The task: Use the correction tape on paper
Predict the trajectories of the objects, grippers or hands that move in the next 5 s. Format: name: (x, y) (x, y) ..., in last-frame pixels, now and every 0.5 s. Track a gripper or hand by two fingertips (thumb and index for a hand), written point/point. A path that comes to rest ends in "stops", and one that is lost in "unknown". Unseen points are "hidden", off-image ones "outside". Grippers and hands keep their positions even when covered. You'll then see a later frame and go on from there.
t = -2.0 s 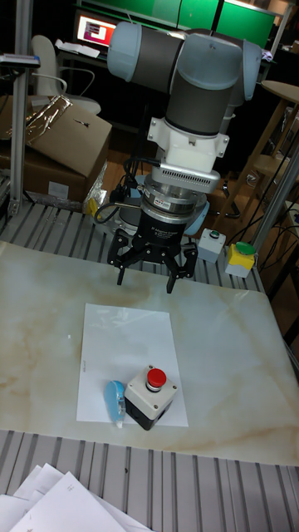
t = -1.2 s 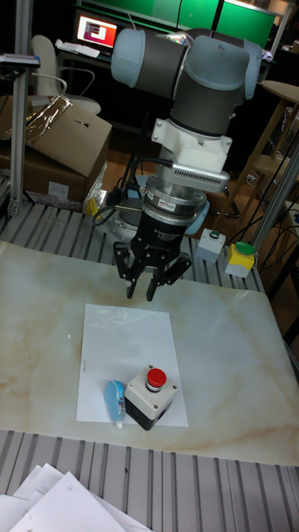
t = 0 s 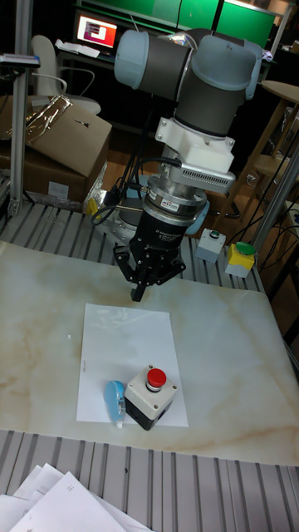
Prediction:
black two-finger gripper: (134, 300)/(138, 301) (135, 300)/(139, 301) (136, 300)/(141, 301) (134, 303)/(139, 304) (130, 307)/(134, 308) (123, 311)/(128, 312) (121, 311)/(126, 312) (126, 317)/(131, 317) (131, 323)/(136, 323) (135, 328)/(140, 328) (132, 324)/(137, 324)

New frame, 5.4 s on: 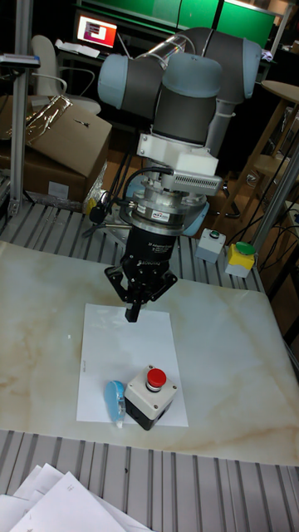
black two-finger gripper: (129, 321)/(134, 321) (120, 337)/(132, 334) (109, 357)/(129, 351) (105, 373)/(128, 366) (105, 383)/(129, 375) (105, 389)/(128, 380) (104, 394)/(127, 385) (105, 399)/(127, 390) (107, 402)/(125, 394) stops

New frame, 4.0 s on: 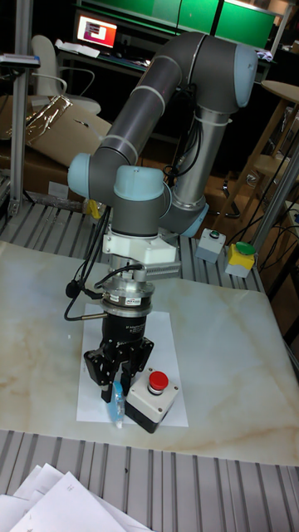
blue correction tape: (115, 403) (115, 403) (115, 403) (115, 402) (115, 400) (115, 398) (107, 379) (97, 354) (91, 341) (90, 349) (88, 353)
black two-finger gripper: (107, 402)/(125, 394) (107, 402)/(125, 395) (107, 402)/(124, 396) (107, 400)/(123, 394) (107, 396)/(120, 391) (107, 392)/(118, 388) (100, 372)/(111, 369) (91, 347)/(102, 345) (85, 333)/(96, 333) (85, 340)/(96, 341) (83, 344)/(95, 345)

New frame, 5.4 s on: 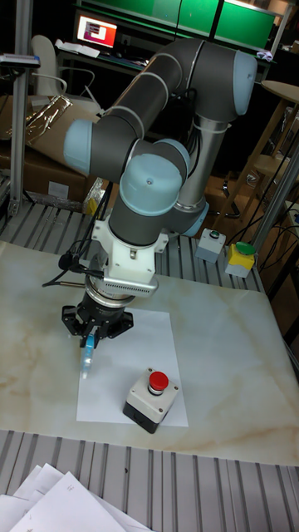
blue correction tape: (87, 356) (89, 357) (90, 359) (90, 358) (88, 354) (88, 352) (88, 350) (89, 348) (88, 349) stops
black two-finger gripper: (82, 346)/(94, 348) (84, 348)/(95, 349) (85, 350)/(97, 351) (85, 348)/(97, 350) (83, 346)/(95, 347) (83, 344)/(94, 345) (83, 341)/(95, 342) (84, 339)/(95, 340) (83, 340)/(95, 342) (83, 342)/(94, 343) (83, 343)/(94, 344)

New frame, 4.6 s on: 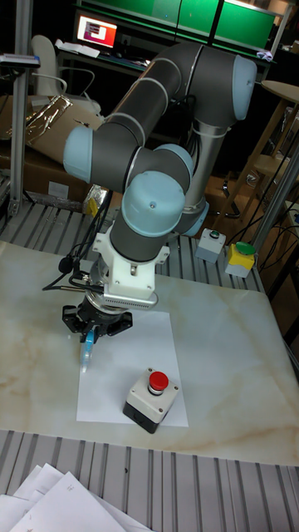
blue correction tape: (87, 351) (87, 352) (87, 353) (87, 354) (87, 352) (87, 350) (87, 350) (86, 349) (87, 347) (87, 345) (87, 344)
black two-finger gripper: (83, 342)/(94, 343) (83, 343)/(94, 344) (82, 344)/(94, 345) (82, 345)/(94, 346) (82, 343)/(94, 345) (82, 342)/(93, 343) (82, 341)/(93, 342) (82, 340)/(93, 341) (82, 338)/(93, 340) (82, 337)/(93, 338) (82, 336)/(93, 337)
hand on the left: outside outside outside outside outside outside outside (256, 333)/(235, 319) (232, 334)/(211, 320) (208, 334)/(187, 321) (184, 335)/(162, 323)

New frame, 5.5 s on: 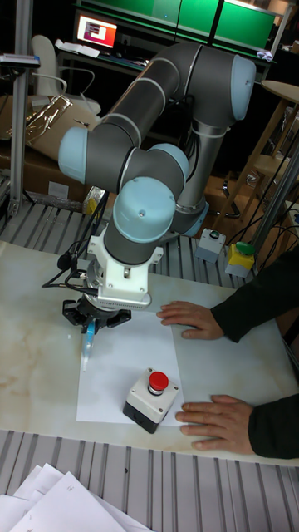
blue correction tape: (88, 341) (88, 339) (87, 337) (88, 335) (88, 334) (87, 343) (86, 351) stops
black two-finger gripper: (84, 333)/(95, 334) (83, 331)/(94, 332) (83, 330)/(94, 330) (83, 327)/(94, 328) (83, 326)/(94, 327) (82, 334)/(93, 335) (81, 341)/(93, 342) (81, 342)/(93, 343) (81, 343)/(93, 344) (81, 342)/(93, 342) (82, 340)/(93, 341)

